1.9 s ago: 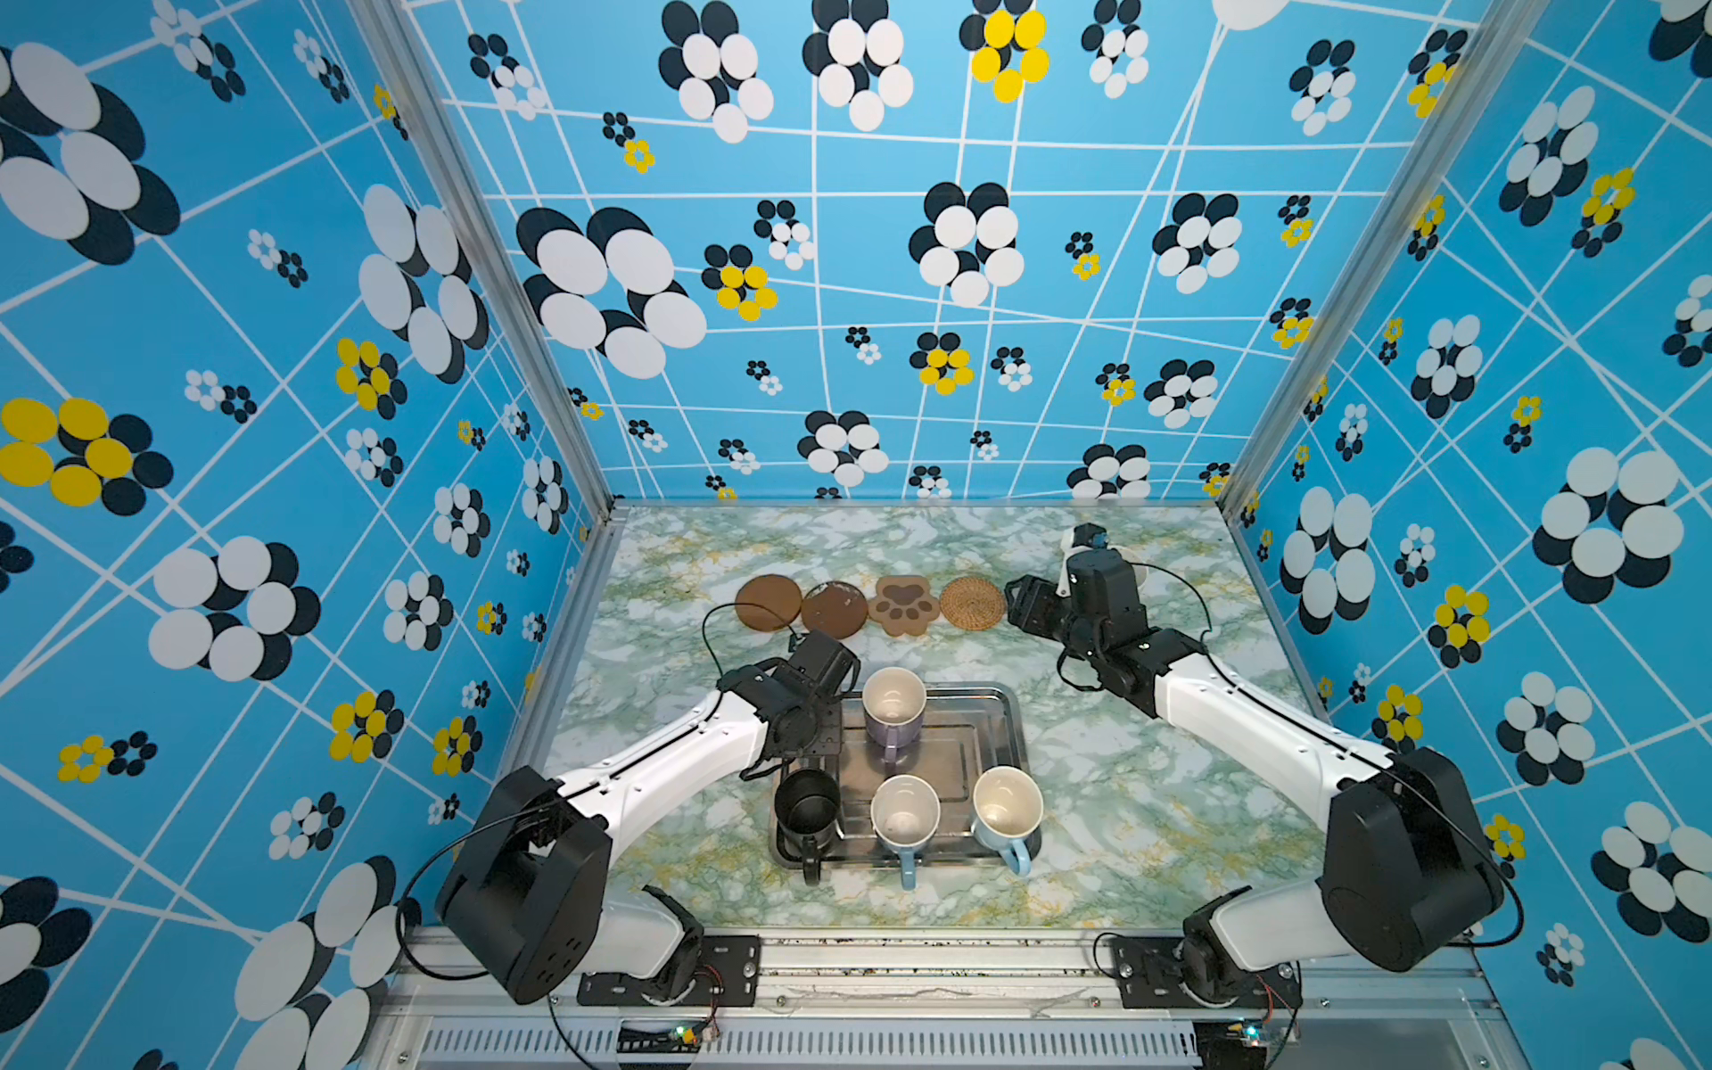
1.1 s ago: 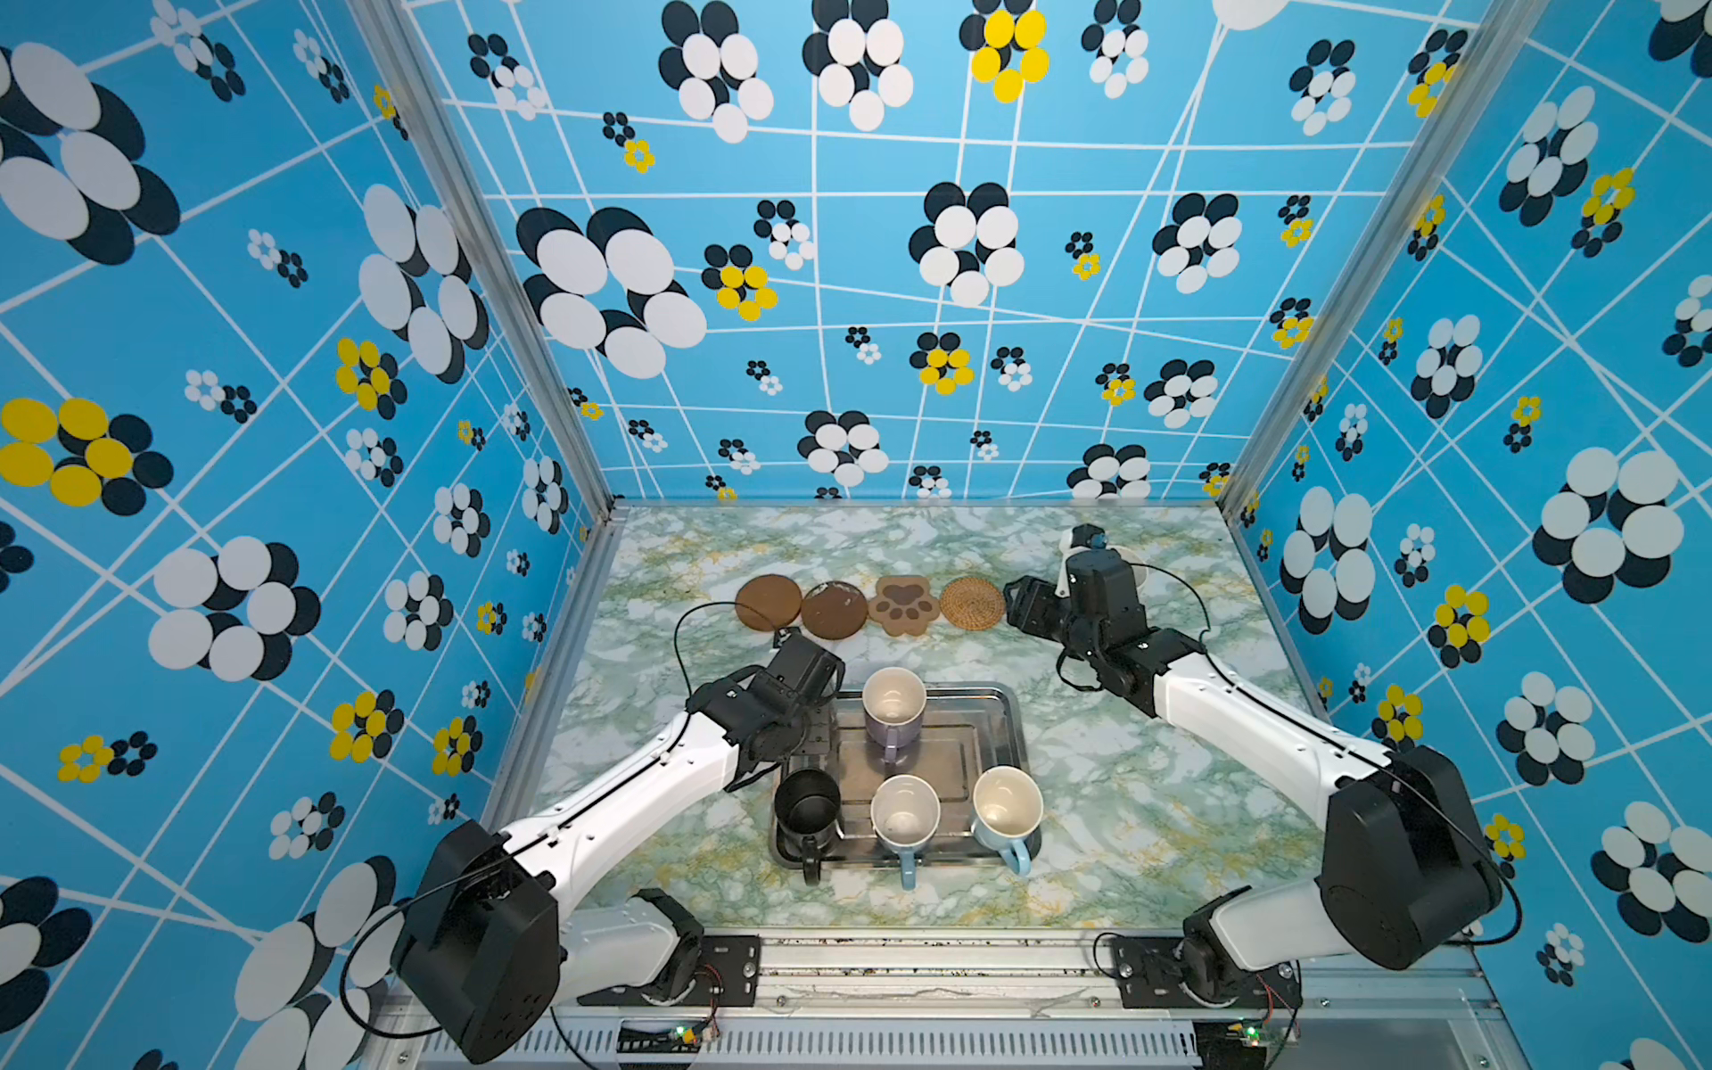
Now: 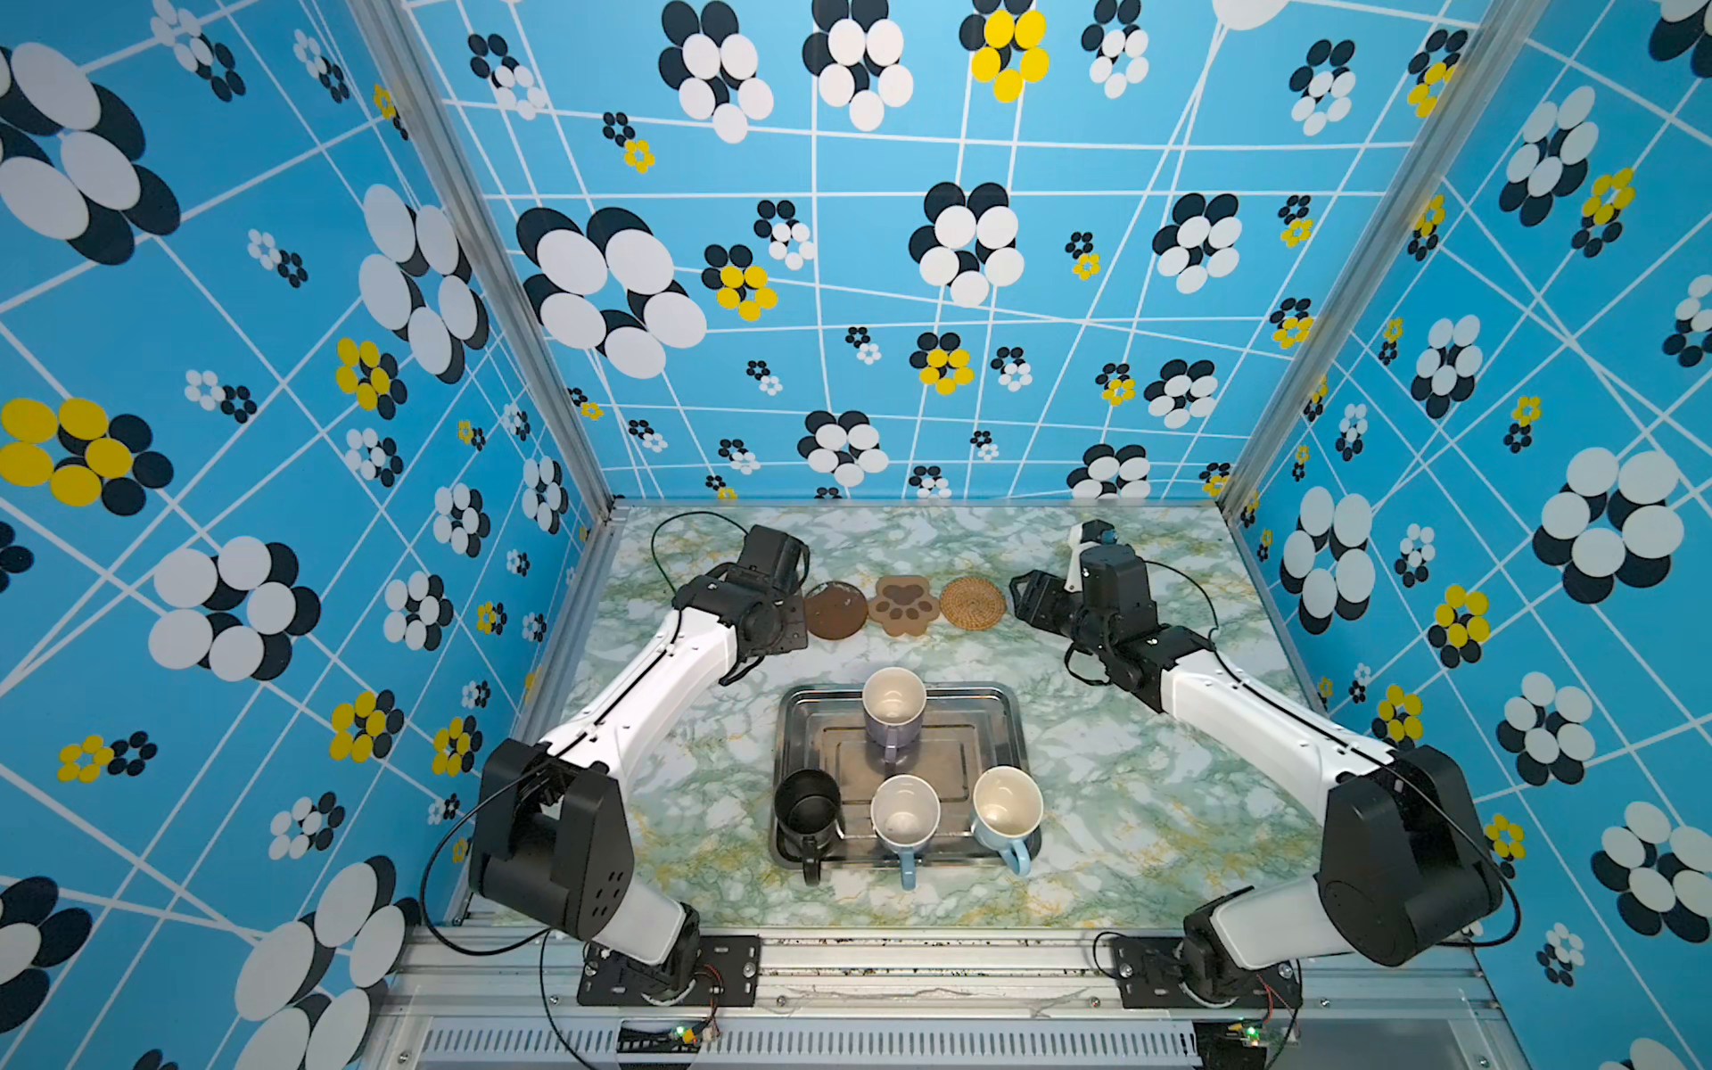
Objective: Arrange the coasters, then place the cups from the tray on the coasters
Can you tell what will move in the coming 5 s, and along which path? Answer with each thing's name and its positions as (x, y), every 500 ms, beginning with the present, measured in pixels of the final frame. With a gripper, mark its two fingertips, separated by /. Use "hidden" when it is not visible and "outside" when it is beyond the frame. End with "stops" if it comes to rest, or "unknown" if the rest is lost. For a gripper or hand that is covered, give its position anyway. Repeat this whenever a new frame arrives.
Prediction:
robot's left gripper: (771, 632)/(781, 631) (768, 608)/(777, 606) (761, 600)/(770, 599) (759, 602)/(767, 600) (762, 602)/(771, 601) (763, 601)/(771, 599) (763, 601)/(771, 599) (755, 598)/(782, 594) (749, 587)/(789, 582) (760, 577)/(810, 575) (760, 611)/(815, 607)

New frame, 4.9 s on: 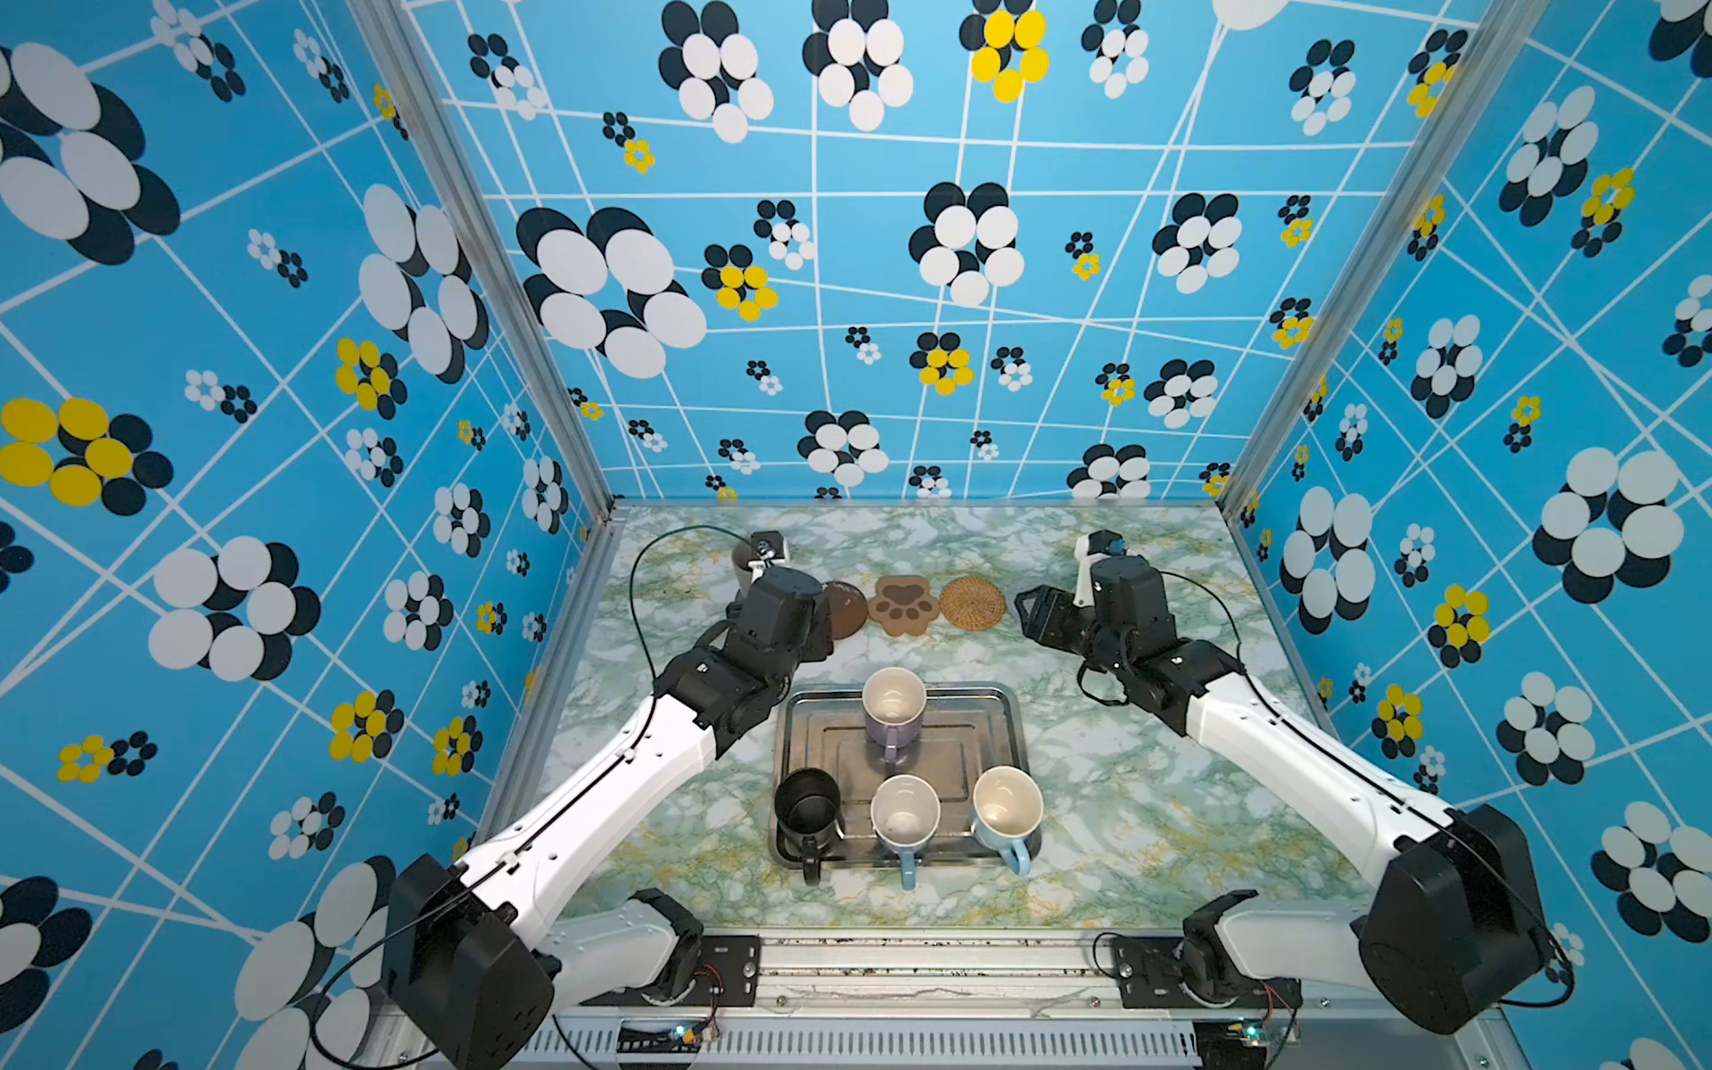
light blue mug: (1009, 813) (1009, 813) (1009, 813) (1009, 813) (1009, 813) (1009, 813) (1009, 813) (1009, 813) (1011, 789) (1024, 721) (1036, 654)
robot's right gripper: (1018, 599)/(1053, 609) (1036, 620)/(1077, 623) (1047, 693)/(1090, 688) (1046, 773)/(1088, 760) (1025, 843)/(1065, 823) (1006, 865)/(1045, 844) (1002, 862)/(1026, 851) (1010, 855)/(1018, 851) (1017, 833)/(1025, 829) (1029, 771)/(1037, 768) (1033, 686)/(1041, 684)

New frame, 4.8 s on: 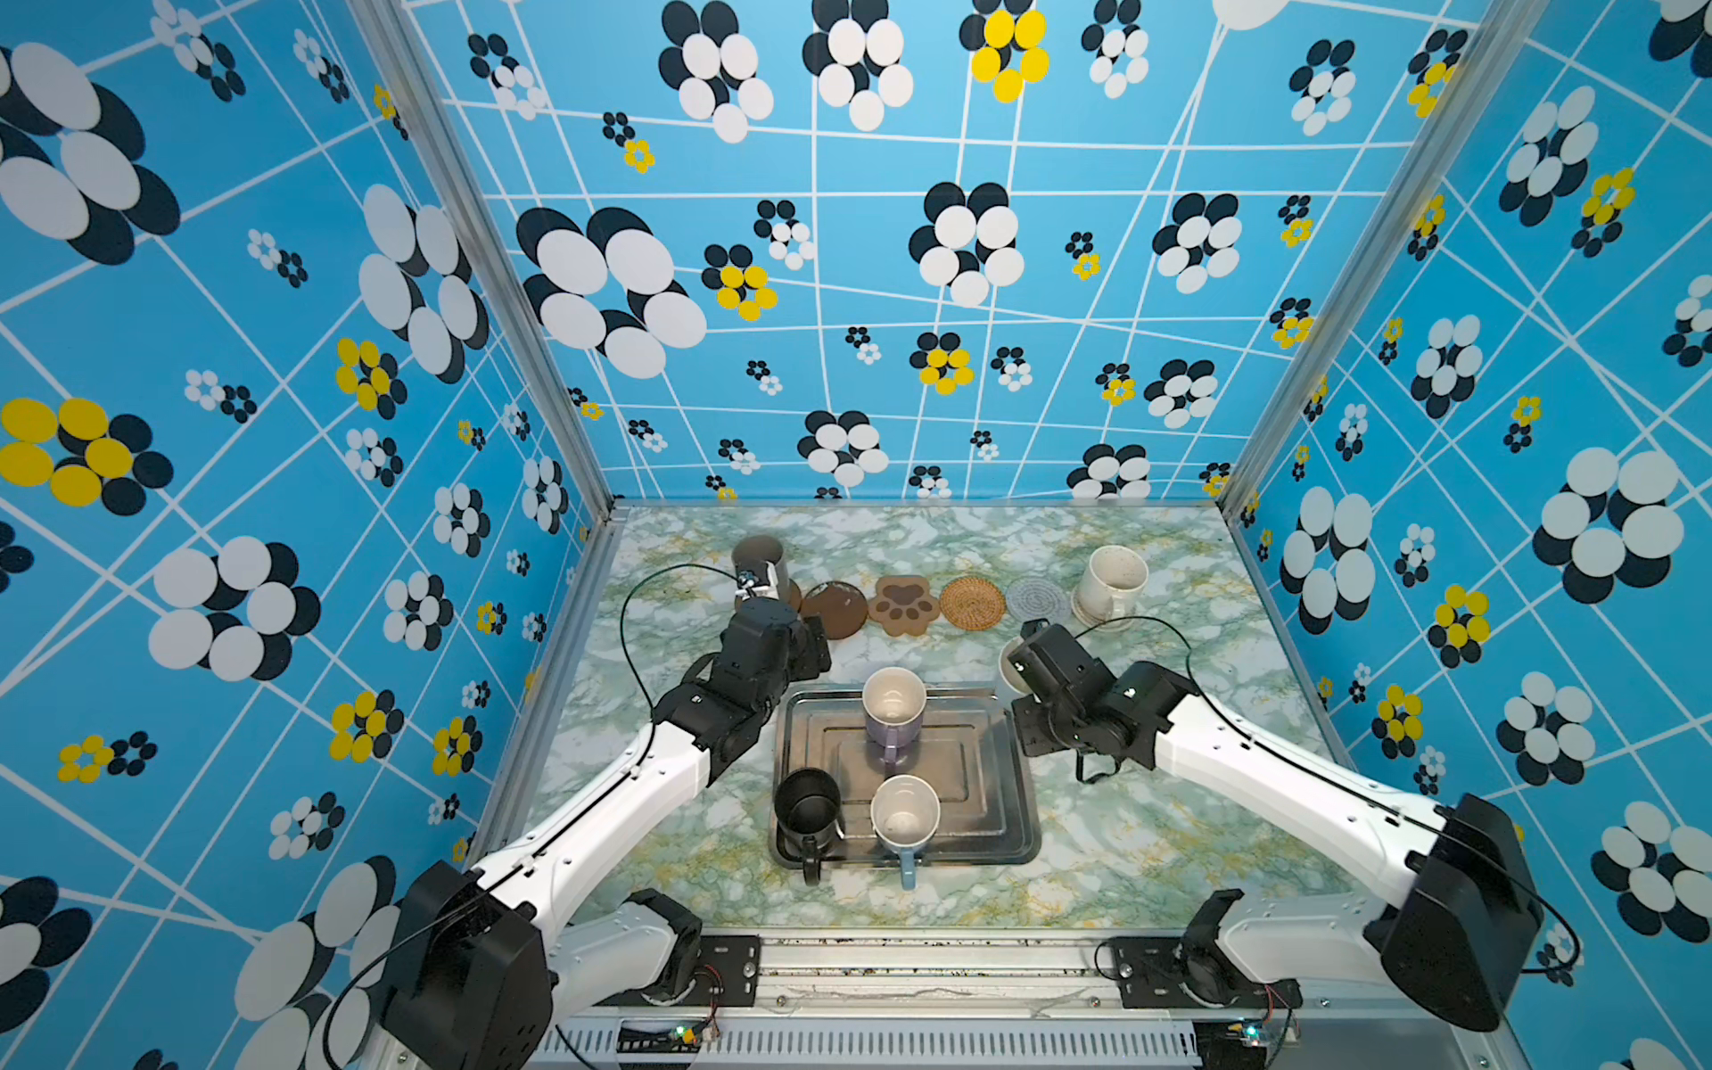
light blue mug: (1030, 679) (1043, 625) (1057, 580) stops
robot's right gripper: (1031, 720)/(1039, 718) (1036, 647)/(1044, 646) (1052, 611)/(1059, 611) stops

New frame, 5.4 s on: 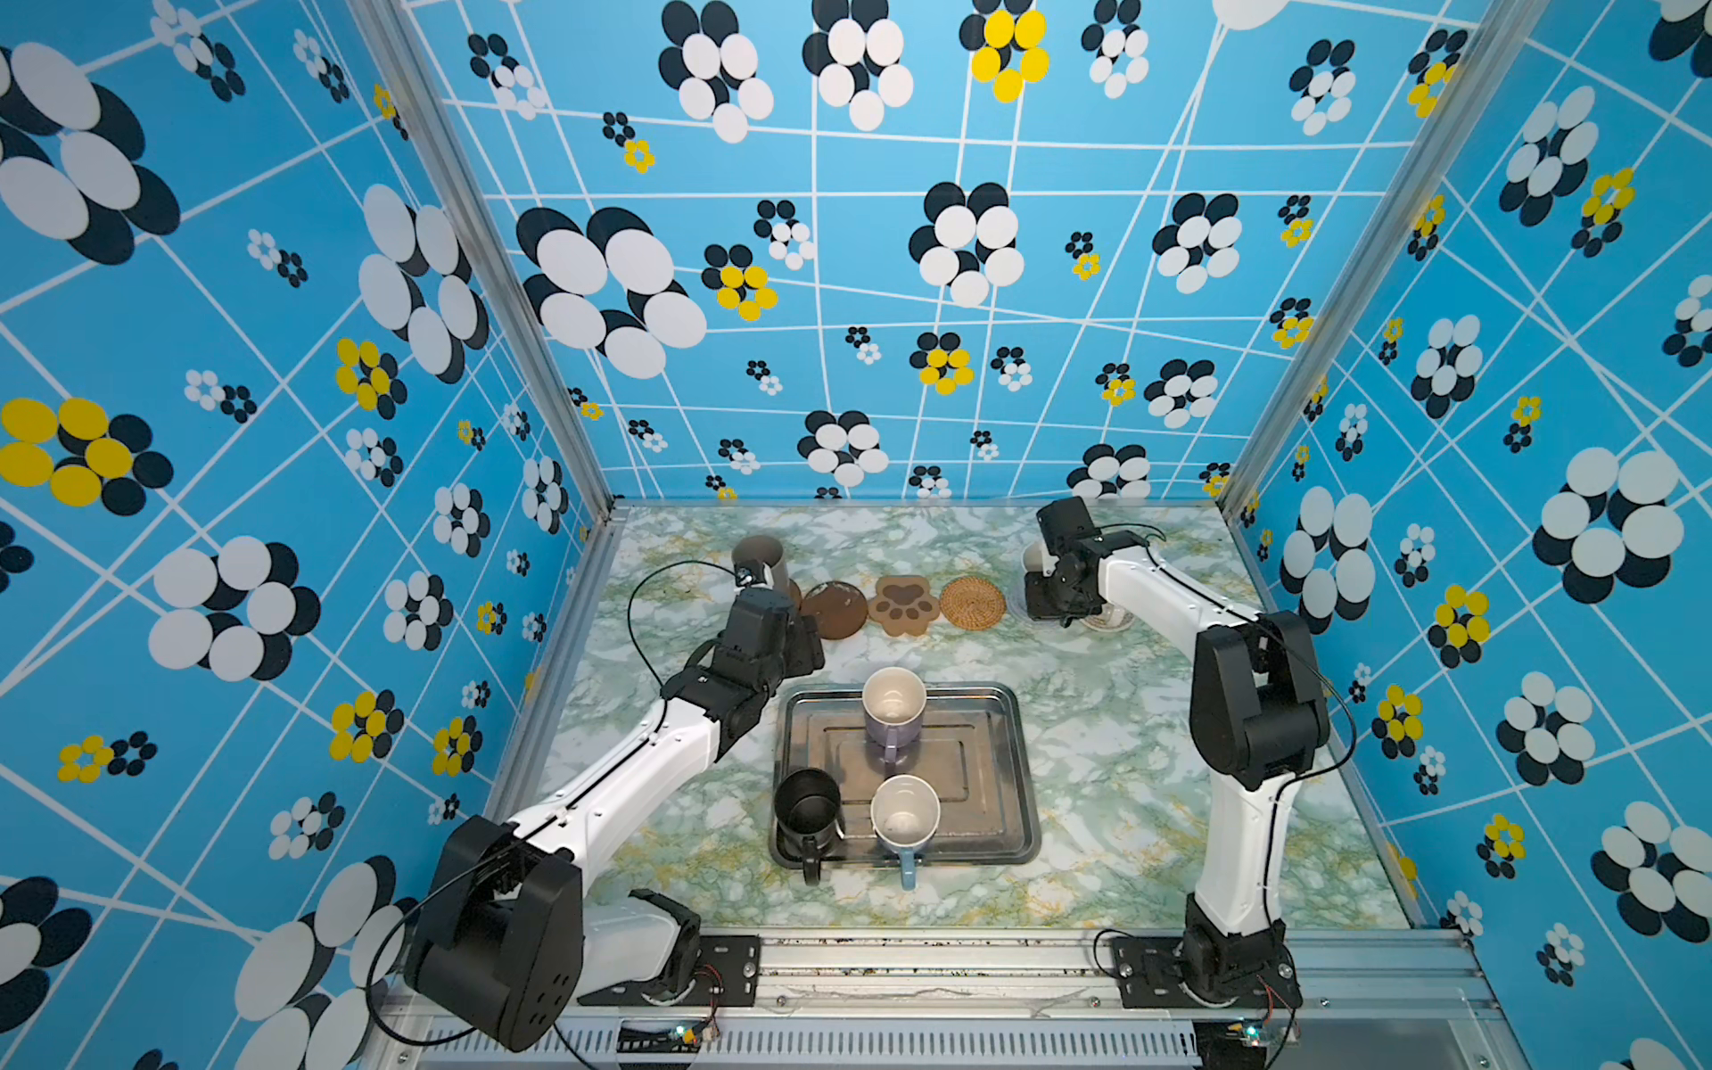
robot's left gripper: (759, 635)/(813, 626) (759, 635)/(813, 626) (758, 633)/(812, 624) (763, 630)/(818, 623) (787, 680)/(842, 687) (761, 799)/(819, 813) (766, 853)/(825, 864) (790, 857)/(830, 859) (793, 853)/(820, 852) (799, 846)/(820, 845) (799, 841)/(812, 840)
robot's right gripper: (1043, 608)/(1049, 608) (1032, 608)/(1061, 607) (1042, 591)/(1083, 591) (1036, 554)/(1081, 558) (1004, 565)/(1043, 575) (1001, 574)/(1043, 584) stops

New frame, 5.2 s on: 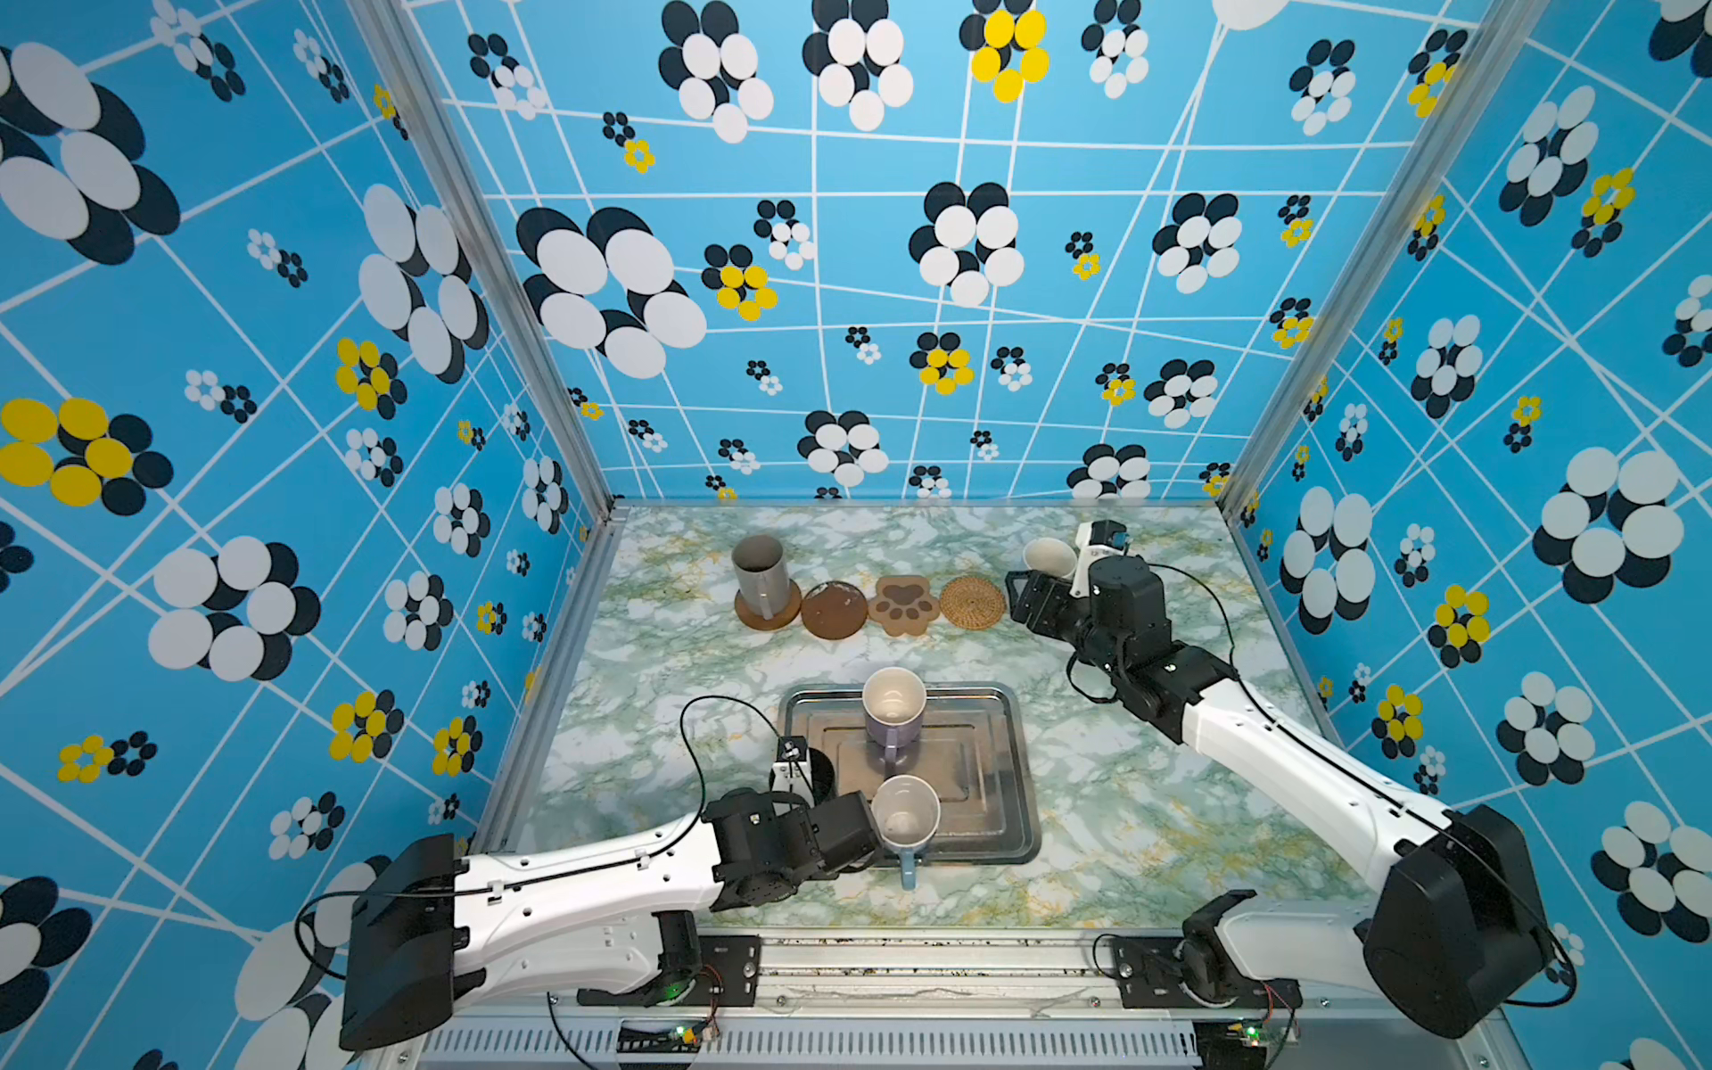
robot's left gripper: (798, 835)/(811, 835) (804, 823)/(817, 823) (805, 814)/(818, 814) (800, 771)/(813, 771) (808, 686)/(820, 686) (826, 622)/(837, 621) (827, 600)/(838, 599) (826, 604)/(837, 603) stops

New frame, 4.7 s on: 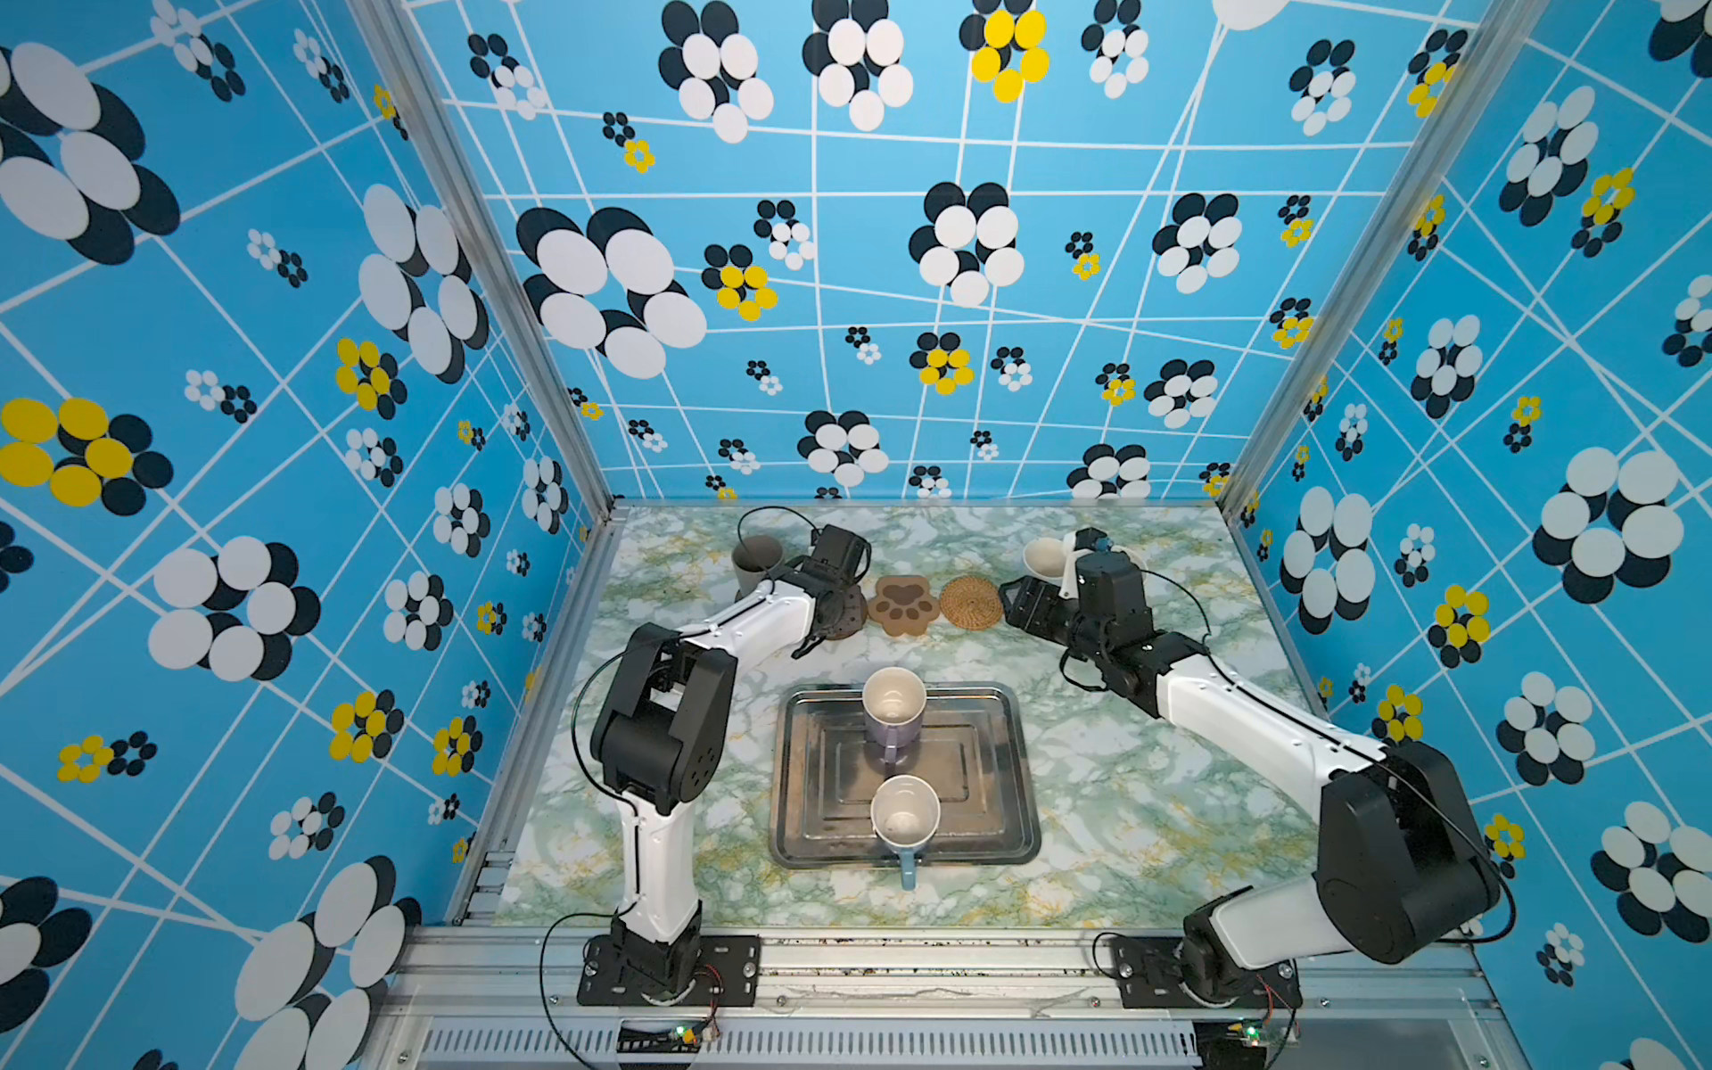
robot's left gripper: (827, 613)/(838, 613) (814, 608)/(855, 607) (797, 574)/(851, 572) (800, 588)/(863, 590) (777, 613)/(846, 612) (768, 614)/(841, 612) (754, 621)/(828, 615) (749, 627)/(821, 620) (743, 632)/(815, 623) stops
robot's right gripper: (1001, 589)/(1040, 603) (1002, 587)/(1040, 602) (1009, 580)/(1045, 594) (1002, 586)/(1038, 598) (979, 602)/(1021, 609) (946, 697)/(994, 680) (938, 820)/(984, 788) (916, 880)/(963, 845) (892, 901)/(942, 873) (893, 893)/(937, 872) (900, 881)/(936, 866)

